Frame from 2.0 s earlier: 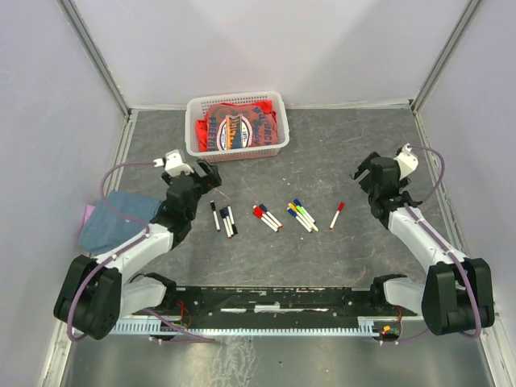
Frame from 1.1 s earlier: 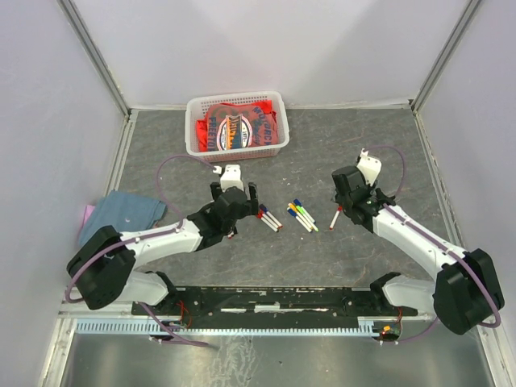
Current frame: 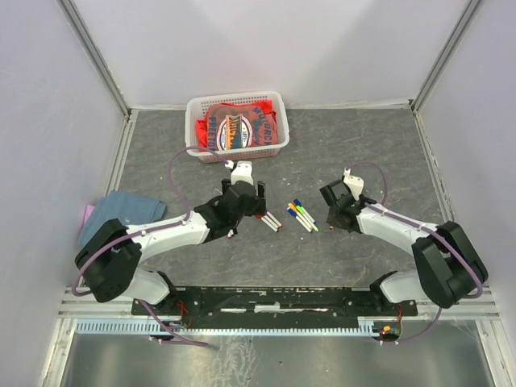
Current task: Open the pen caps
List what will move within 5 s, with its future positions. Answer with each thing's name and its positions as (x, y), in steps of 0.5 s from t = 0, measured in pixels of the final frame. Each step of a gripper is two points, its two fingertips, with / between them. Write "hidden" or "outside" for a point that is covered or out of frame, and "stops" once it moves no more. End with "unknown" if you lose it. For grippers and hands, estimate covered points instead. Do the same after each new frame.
white marker with red ends: (336, 217) (336, 217) (332, 218) (317, 214) (302, 215) (291, 215) (281, 215) (276, 216) stops
red marker cap: hidden hidden hidden (315, 202) (298, 204) (287, 204) (277, 203) (272, 204) (268, 204) stops
robot's left gripper: (242, 197)/(264, 199) (242, 196)/(265, 198) (257, 189)/(281, 191) (264, 191)/(286, 190) (263, 188)/(282, 183) (262, 186)/(278, 178) (264, 203)/(276, 196) (268, 203)/(276, 196) stops
robot's right gripper: (333, 220)/(340, 222) (334, 220)/(334, 220) (330, 223)/(330, 223) (315, 218)/(315, 218) (301, 225)/(301, 225) (291, 228)/(291, 228) (284, 222)/(284, 222) (279, 221)/(279, 221) (275, 220)/(275, 220) stops

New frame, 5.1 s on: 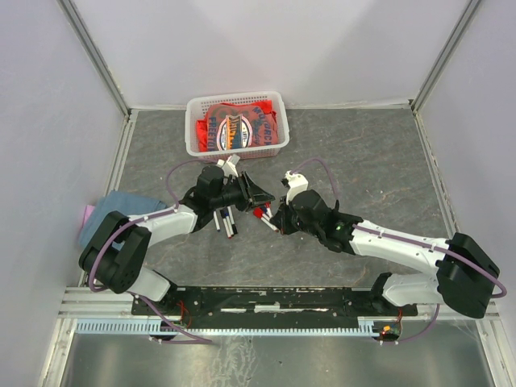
white marker with red ends: (272, 216) (272, 216) (273, 216) (276, 214) (281, 209) (283, 206) (282, 206) hidden hidden (319, 201) (318, 201)
red marker cap: (267, 203) (267, 203) (267, 203) (271, 200) (277, 196) (278, 192) (269, 182) (258, 168) hidden (271, 193) (273, 192)
robot's left gripper: (271, 201)/(274, 199) (271, 202)/(272, 201) (273, 201)/(274, 200) (274, 199)/(276, 198) (277, 192)/(278, 191) (281, 185)/(282, 185) (272, 181)/(273, 180) (261, 168)/(263, 166) (274, 182)/(276, 181) (270, 189)/(272, 189) (265, 190)/(275, 190)
robot's right gripper: (272, 220)/(272, 220) (272, 219)/(272, 219) (267, 216)/(271, 215) (271, 213)/(271, 213) (278, 208)/(278, 208) (280, 203)/(280, 203) (279, 210)/(279, 210) (294, 217)/(294, 217) (319, 200)/(319, 200) stops

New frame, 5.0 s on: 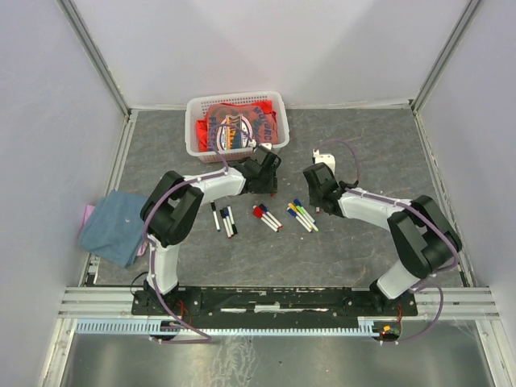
white marker with blue ends: (305, 211) (305, 211) (305, 211) (305, 211) (305, 211) (302, 211) (297, 208) (291, 206) (287, 207) (287, 207) (293, 205)
blue marker cap: (297, 202) (297, 202) (297, 202) (297, 202) (297, 202) hidden hidden (285, 194) (281, 194) (281, 194) (287, 193)
robot's left gripper: (264, 190)/(275, 190) (261, 187)/(275, 186) (260, 184)/(273, 182) (260, 183)/(273, 181) (260, 182)/(273, 180) (267, 185)/(280, 182) (279, 192)/(289, 187) (282, 192)/(292, 186) (284, 191)/(290, 188) (286, 191)/(287, 190) (292, 189)/(293, 188)
robot's right gripper: (315, 197)/(322, 197) (304, 201)/(311, 200) (305, 208)/(310, 206) (305, 211)/(310, 209) (306, 213)/(308, 213) (308, 213)/(308, 213) (300, 207)/(300, 207) (290, 206)/(290, 206) (285, 206)/(285, 206) stops

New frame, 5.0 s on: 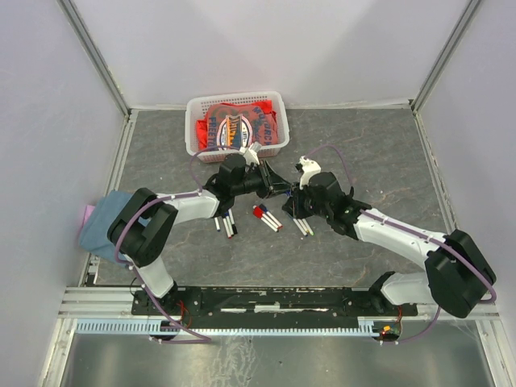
white marker with blue ends: (293, 205) (294, 204) (300, 207) (303, 207) hidden (308, 206) (308, 206) hidden hidden hidden hidden
blue marker cap: (288, 193) (289, 191) (287, 184) (265, 179) (258, 191) stops
robot's left gripper: (293, 188)/(294, 188) (291, 187)/(293, 185) (295, 184)/(296, 183) (271, 177)/(272, 176) (260, 187)/(262, 187) (258, 190)/(260, 189) (259, 190)/(262, 190) (258, 190)/(264, 190) (253, 192)/(266, 191) stops
robot's right gripper: (283, 207)/(285, 207) (287, 206)/(287, 206) (292, 203)/(292, 203) (298, 205)/(298, 205) (307, 202)/(307, 202) (310, 204)/(311, 204) (310, 204)/(313, 204) (311, 201)/(314, 200) (304, 207)/(309, 206) (304, 215)/(309, 214) (303, 218)/(308, 216)

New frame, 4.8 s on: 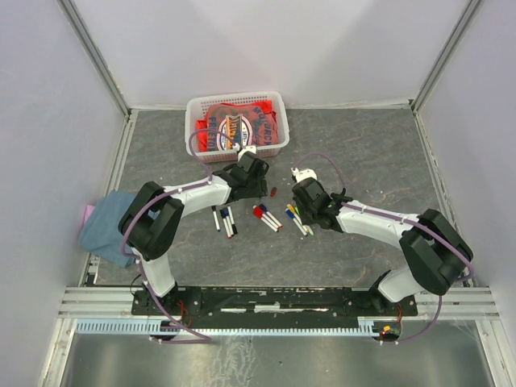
white marker with green ends: (305, 221) (305, 221) (304, 221) (304, 219) (301, 213) (293, 211) (289, 212) (289, 213) (290, 211) (293, 210) (297, 209)
green marker cap: (298, 210) hidden hidden hidden (296, 201) (288, 199) (285, 200) (284, 200) (285, 199) (288, 197) (291, 194)
robot's left gripper: (251, 192)/(264, 191) (251, 190)/(265, 189) (251, 188)/(265, 186) (259, 185)/(274, 184) (274, 194)/(287, 190) (280, 197)/(292, 193) (284, 198)/(293, 194) (287, 198)/(290, 197) (289, 199)/(291, 198) (294, 196)/(295, 195) (295, 189)/(297, 189)
robot's right gripper: (303, 216)/(308, 214) (304, 220)/(309, 218) (305, 222)/(307, 221) (306, 222)/(306, 222) (301, 214)/(301, 214) (292, 212)/(292, 212) (288, 210)/(288, 210) (287, 210)/(287, 210) (286, 213)/(290, 212) (287, 213)/(287, 213) (293, 208)/(293, 208)

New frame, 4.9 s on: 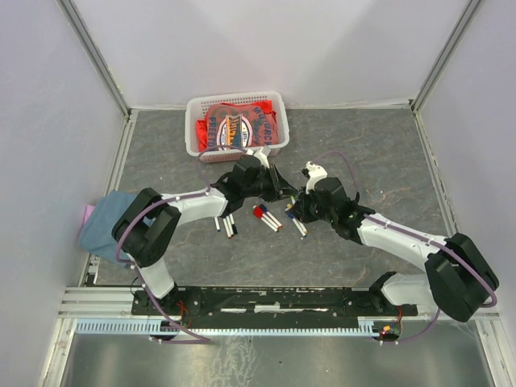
white marker with green ends: (297, 209) hidden hidden (309, 215) (309, 216) (310, 216) hidden hidden hidden (310, 216) hidden
green marker cap: (292, 197) (289, 175) hidden hidden hidden hidden hidden (267, 202) (267, 202) hidden hidden
robot's left gripper: (294, 192)/(296, 191) (290, 170)/(292, 169) (274, 188)/(276, 187) (263, 199)/(266, 199) (262, 198)/(265, 198) (261, 198)/(267, 198) (262, 193)/(269, 193) (262, 191)/(269, 191) (262, 192)/(275, 192) (272, 202)/(286, 200) (279, 211)/(291, 205)
robot's right gripper: (292, 210)/(292, 210) (302, 212)/(302, 212) (307, 216)/(307, 216) (309, 216)/(310, 215) (309, 216)/(312, 215) (307, 211)/(311, 210) (300, 216)/(303, 215) (299, 220)/(302, 219) (299, 218)/(299, 218) (295, 210)/(295, 210) (293, 218)/(293, 218)

